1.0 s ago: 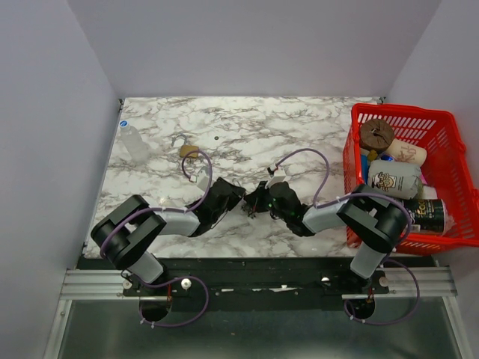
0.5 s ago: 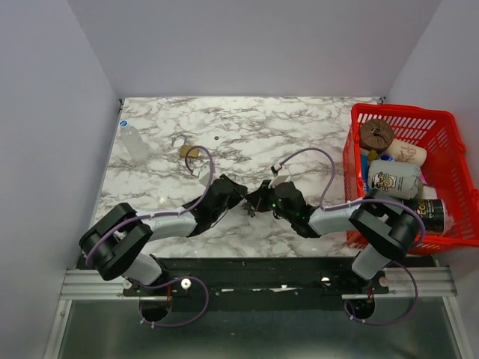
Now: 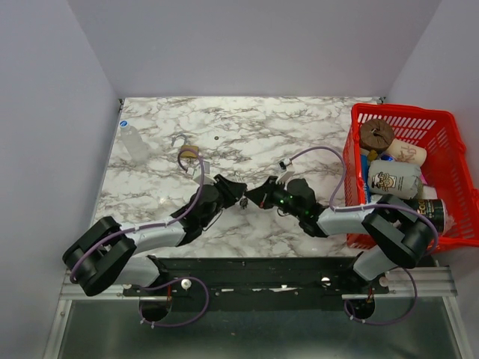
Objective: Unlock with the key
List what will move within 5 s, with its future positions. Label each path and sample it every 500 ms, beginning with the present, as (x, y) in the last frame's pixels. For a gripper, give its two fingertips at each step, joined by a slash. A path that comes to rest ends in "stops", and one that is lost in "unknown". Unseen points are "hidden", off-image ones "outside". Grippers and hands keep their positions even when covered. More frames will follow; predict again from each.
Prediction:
small brass padlock: (242, 188) (242, 185) (241, 185) (241, 185) (245, 201) (246, 206) (244, 208) (233, 206) (228, 198) (231, 192) (229, 191)
key with dark keychain: (244, 201) (242, 201) (241, 202) (244, 201) (245, 219) (242, 226) (234, 226) (223, 221) (216, 215) (223, 210) (226, 209)
robot's left gripper: (241, 187)/(246, 185) (240, 186)/(245, 184) (240, 184)/(245, 183) (237, 186)/(242, 186) (244, 200)/(247, 203) (245, 205)/(248, 208) (241, 206)/(245, 209) (228, 205)/(233, 207) (222, 198)/(228, 199) (229, 190)/(235, 191) (231, 190)/(237, 191)
robot's right gripper: (246, 192)/(246, 192) (244, 191)/(244, 191) (244, 191)/(251, 190) (248, 190)/(258, 180) (242, 195)/(247, 177) (243, 198)/(244, 190) (242, 193)/(242, 193) (231, 190)/(231, 190) (227, 182)/(228, 182) (240, 177)/(249, 175) (247, 177)/(259, 174)

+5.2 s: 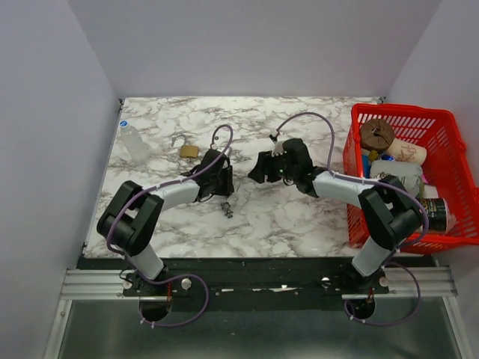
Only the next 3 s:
small brass padlock: (228, 190) (223, 182) (216, 169) (213, 157) stops
key with dark keychain: (228, 208) (224, 198) (217, 183) (213, 171) stops
robot's left gripper: (227, 189)/(233, 190) (220, 183)/(226, 183) (212, 166)/(218, 166) (208, 155)/(214, 156) (209, 152)/(215, 153) (205, 151)/(223, 152) (203, 127)/(228, 130)
robot's right gripper: (249, 175)/(261, 172) (251, 176)/(263, 172) (254, 176)/(267, 173) (258, 177)/(271, 172) (261, 176)/(274, 171) (265, 173)/(280, 167) (283, 163)/(300, 156)

